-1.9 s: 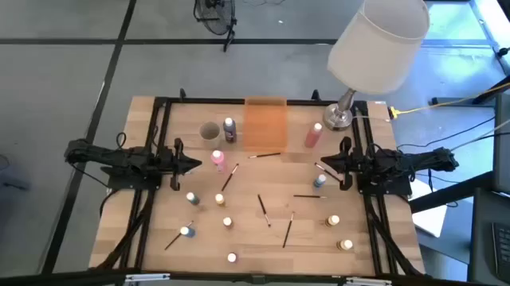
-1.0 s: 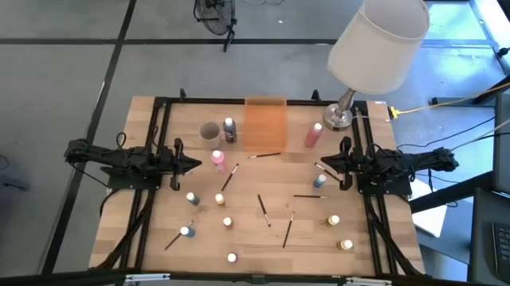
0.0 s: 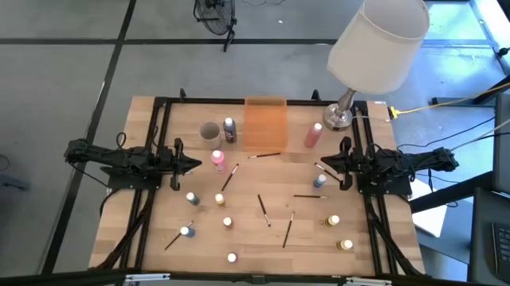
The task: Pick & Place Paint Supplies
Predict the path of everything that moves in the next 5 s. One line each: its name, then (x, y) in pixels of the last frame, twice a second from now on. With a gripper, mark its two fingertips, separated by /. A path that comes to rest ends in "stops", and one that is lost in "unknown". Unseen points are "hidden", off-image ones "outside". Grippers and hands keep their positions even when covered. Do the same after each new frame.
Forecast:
robot's left gripper: (202, 163)/(202, 163) (202, 163)/(202, 163) (202, 163)/(202, 163) (188, 150)/(188, 151) (183, 141)/(182, 142) (177, 131)/(172, 137) (177, 130)/(171, 137) (178, 131)/(171, 137) (178, 133)/(171, 139) (178, 134)/(171, 140) (178, 137)/(170, 143)
robot's right gripper: (321, 159)/(321, 159) (321, 160)/(321, 159) (325, 155)/(325, 155) (344, 141)/(344, 141) (343, 141)/(342, 138) (320, 145)/(322, 134) (317, 145)/(326, 137) (314, 144)/(325, 138) (315, 134)/(327, 130) (311, 130)/(323, 126) (313, 128)/(324, 125)

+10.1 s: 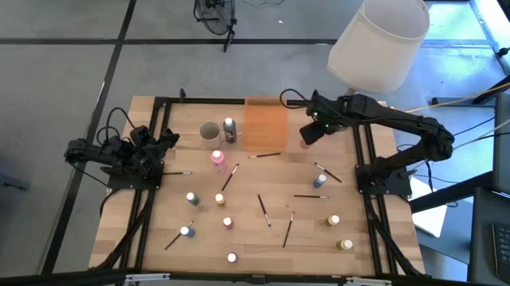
dark pink paint bottle: (311, 135) (294, 123) (276, 111) (273, 103) (276, 102) (279, 102) (279, 104) (279, 104) (279, 104) (279, 104) hidden
robot's right gripper: (312, 130)/(318, 127) (295, 115)/(299, 111) (278, 107)/(283, 103) (277, 100)/(281, 96) (277, 98)/(282, 94) (281, 97)/(285, 94) (280, 99)/(284, 95) (279, 100)/(283, 96) (273, 100)/(281, 92) (275, 89)/(284, 80) (263, 117)/(270, 108)

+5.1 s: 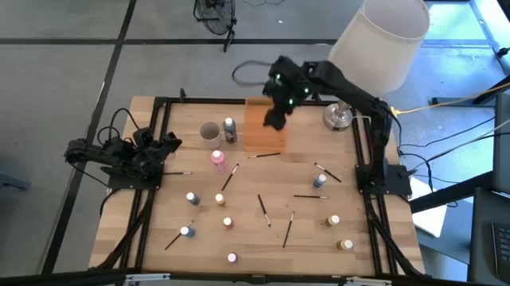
robot's left gripper: (182, 142)/(173, 148) (181, 148)/(172, 155) (175, 147)/(164, 153) (183, 153)/(171, 162) (194, 156)/(184, 165) (197, 164)/(186, 173) (196, 157)/(185, 166) (175, 166)/(159, 174) (173, 174)/(158, 182) (170, 179)/(154, 186) (170, 179)/(154, 186)
robot's right gripper: (264, 130)/(269, 122) (270, 167)/(276, 155) (266, 191)/(271, 176) (262, 192)/(267, 177) (280, 204)/(282, 188) (293, 231)/(294, 214) (288, 231)/(296, 217) (268, 233)/(278, 224) (265, 230)/(275, 223) stops

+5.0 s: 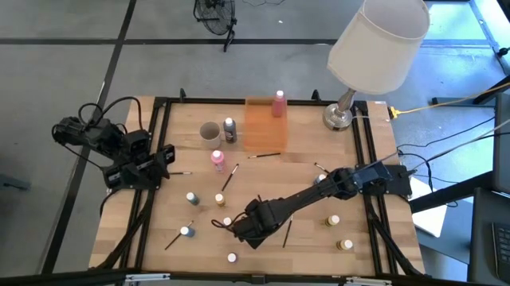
robot's right gripper: (264, 230)/(274, 221) (263, 232)/(273, 223) (265, 233)/(274, 224) (263, 229)/(272, 221) (264, 231)/(273, 224) (263, 230)/(272, 223) (263, 229)/(271, 224) (265, 228)/(269, 225) (266, 227)/(268, 226) stops

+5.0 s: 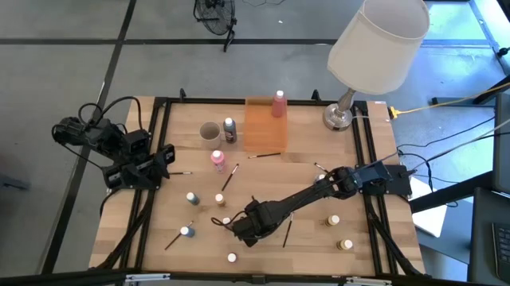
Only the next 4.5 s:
black paintbrush: (258, 211) (251, 211) (236, 208) (210, 200) (202, 180) (206, 165) (209, 149) stops
robot's left gripper: (170, 179)/(154, 186) (170, 179)/(154, 186) (170, 178)/(154, 186) (165, 173)/(149, 184) (187, 142)/(181, 160) (179, 120)/(181, 138) (186, 128)/(192, 140) (191, 134)/(195, 145) (202, 133)/(204, 142) (209, 130)/(210, 140)
robot's right gripper: (265, 227)/(265, 227) (258, 227)/(258, 227) (251, 225)/(252, 225) (211, 224)/(211, 224) (214, 210)/(214, 210) (218, 194)/(218, 194) (220, 172)/(220, 172) stops

